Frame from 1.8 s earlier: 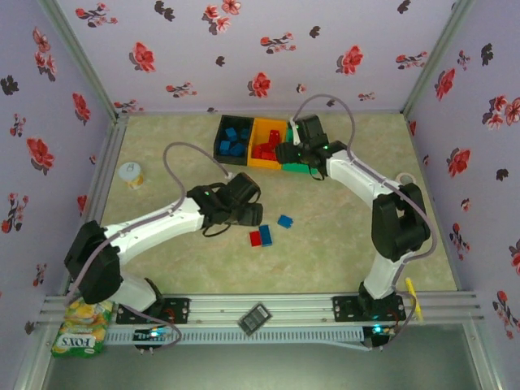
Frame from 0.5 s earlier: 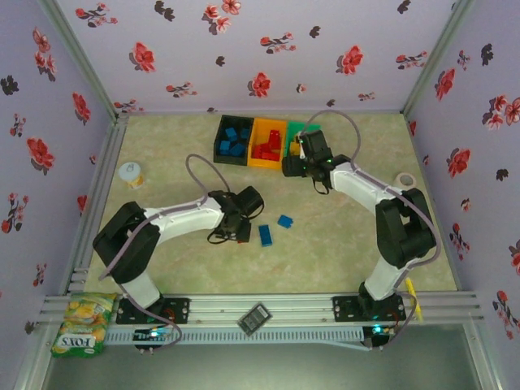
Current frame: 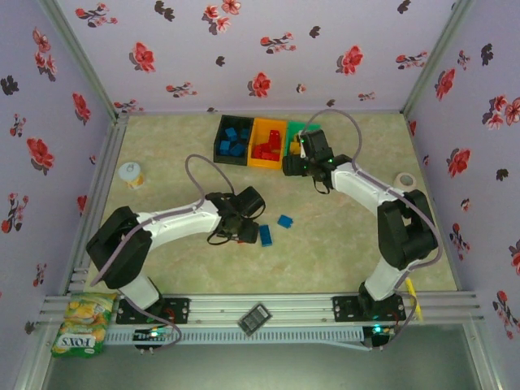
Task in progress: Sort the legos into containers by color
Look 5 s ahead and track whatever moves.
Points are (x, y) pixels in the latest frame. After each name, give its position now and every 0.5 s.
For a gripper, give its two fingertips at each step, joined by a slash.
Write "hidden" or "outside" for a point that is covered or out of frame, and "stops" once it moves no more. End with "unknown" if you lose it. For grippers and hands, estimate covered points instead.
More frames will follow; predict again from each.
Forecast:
red lego brick: (243, 236) hidden hidden hidden hidden hidden (263, 136) stops
robot's left gripper: (232, 232)/(251, 235) (235, 238)/(246, 239) (243, 209)/(252, 210) (255, 146)/(264, 147) (257, 128)/(272, 129) (246, 130)/(264, 132) (229, 143)/(249, 144) (216, 143)/(237, 143) (213, 145)/(235, 145) (212, 146)/(234, 146) (209, 149)/(230, 149)
robot's right gripper: (289, 164)/(310, 162) (291, 164)/(312, 162) (295, 169)/(315, 167) (297, 177)/(318, 175) (295, 191)/(316, 188) (288, 205)/(309, 199) (279, 225)/(298, 216) (281, 227)/(297, 218) (280, 227)/(291, 221) (283, 218)/(292, 214) (269, 189)/(278, 186)

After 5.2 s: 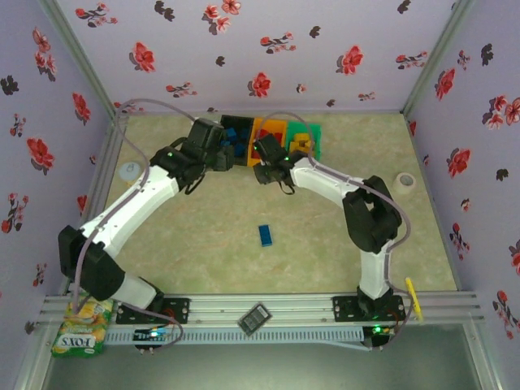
long blue lego brick: (265, 236) (265, 236) (265, 236) (265, 236) (265, 236) (265, 236) (262, 232) (255, 224) (249, 218) hidden hidden
robot's left gripper: (204, 153)/(226, 153) (193, 157)/(216, 157) (198, 169)/(221, 169) (232, 222)/(254, 220) (250, 235)/(271, 234) (258, 234)/(275, 233) (257, 236)/(271, 237) (255, 234)/(264, 235) (240, 212)/(249, 212) (220, 149)/(230, 148) (224, 120)/(233, 120)
robot's right gripper: (262, 173)/(271, 170) (243, 141)/(252, 138) (243, 131)/(259, 127) (275, 136)/(292, 134) (295, 157)/(312, 155) (298, 154)/(316, 152) (301, 153)/(318, 151) (301, 154)/(319, 152) (303, 152)/(320, 150) (306, 153)/(323, 152) (307, 153)/(325, 151)

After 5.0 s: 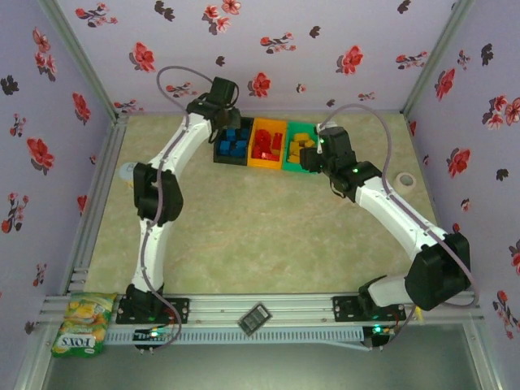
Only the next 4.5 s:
robot's left gripper: (224, 120)/(233, 120) (224, 123)/(241, 123) (204, 98)/(230, 99) (178, 107)/(211, 108) (130, 148)/(163, 145) (119, 195)/(147, 185) (140, 185)/(167, 181) stops
robot's right gripper: (307, 153)/(325, 151) (307, 154)/(325, 153) (305, 156)/(330, 154) (318, 149)/(351, 148) (356, 147)/(391, 152) (365, 156)/(399, 163) (361, 163)/(394, 167) (358, 177)/(388, 182) (349, 181)/(376, 185) (349, 179)/(376, 184)

